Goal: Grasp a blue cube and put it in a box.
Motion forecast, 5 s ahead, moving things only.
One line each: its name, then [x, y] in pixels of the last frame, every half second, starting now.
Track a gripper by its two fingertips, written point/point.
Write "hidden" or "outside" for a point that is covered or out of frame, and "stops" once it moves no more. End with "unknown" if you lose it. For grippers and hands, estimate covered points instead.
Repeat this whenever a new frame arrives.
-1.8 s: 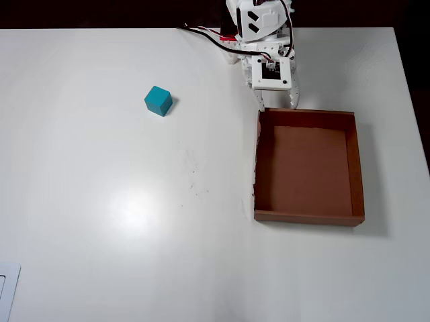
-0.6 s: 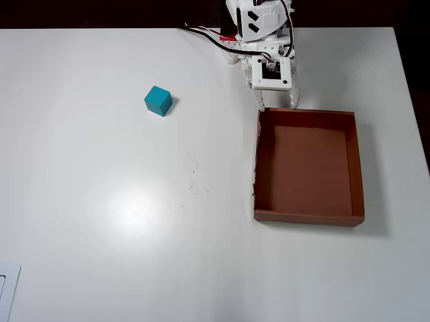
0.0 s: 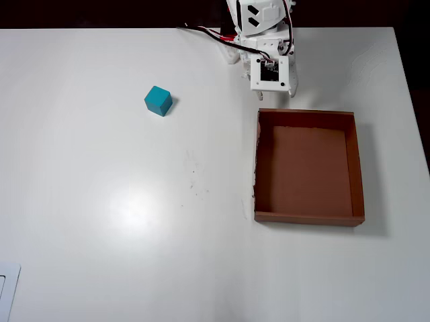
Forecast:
white robot gripper: [261, 100]/[292, 97] [223, 79]/[262, 89] [185, 68]/[222, 84] [150, 62]/[186, 83] [135, 76]/[170, 95] [148, 88]/[178, 103] [148, 91]/[176, 105] [147, 94]/[173, 107] [147, 95]/[169, 109] stops

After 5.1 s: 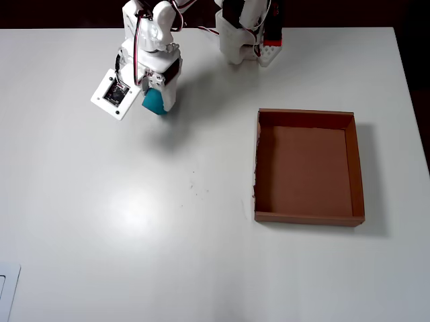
blue cube: [156, 101] [181, 106] [226, 109] [271, 109] hidden hidden hidden hidden hidden [298, 156] [298, 156]
white robot gripper: [145, 95]/[167, 111] [169, 99]/[194, 116] [211, 105]/[241, 117] [264, 119]/[298, 122] [288, 143]/[319, 142] [289, 153]/[318, 151] [285, 160]/[312, 158] [284, 158]/[320, 156] [283, 155]/[329, 153] [282, 151]/[333, 146] [282, 145]/[337, 138]

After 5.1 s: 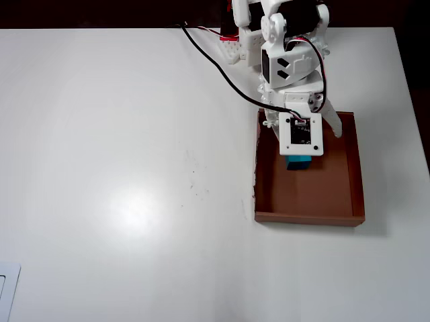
white robot gripper: [282, 144]/[339, 137] [285, 134]/[343, 122] [282, 113]/[337, 99] [274, 113]/[324, 100] [269, 118]/[318, 106] [268, 118]/[314, 109] [266, 117]/[308, 110] [265, 116]/[306, 109] [264, 114]/[305, 107] [265, 112]/[306, 105] [265, 110]/[307, 104]

